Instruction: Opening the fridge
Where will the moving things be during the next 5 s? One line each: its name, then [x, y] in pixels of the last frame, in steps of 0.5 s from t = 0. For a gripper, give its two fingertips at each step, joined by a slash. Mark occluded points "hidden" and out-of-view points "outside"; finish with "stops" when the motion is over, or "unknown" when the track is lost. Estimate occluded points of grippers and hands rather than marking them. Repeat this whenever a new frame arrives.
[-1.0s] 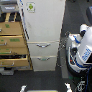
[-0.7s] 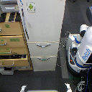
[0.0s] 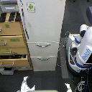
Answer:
robot's right gripper: [29, 78]/[34, 85] [31, 68]/[36, 74] [31, 59]/[37, 65] [32, 51]/[37, 55] [31, 41]/[37, 43] [30, 37]/[36, 38] [26, 33]/[32, 35] [23, 29]/[29, 31] [23, 27]/[29, 28] [24, 29]/[28, 29] [25, 29]/[27, 29]

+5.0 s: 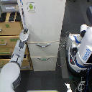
white fridge door: [42, 19] [42, 20] [42, 22] [42, 26] [45, 30] [51, 33] [64, 35] [70, 35] [73, 34] [76, 33] [78, 30]
robot's right gripper: [25, 29]/[27, 29] [25, 29]/[26, 30] [25, 35]/[26, 35] [13, 47]/[14, 48] [4, 64]/[6, 69] [17, 45]/[21, 49] [45, 42]/[51, 50] [71, 50]/[75, 69] [87, 43]/outside outside outside

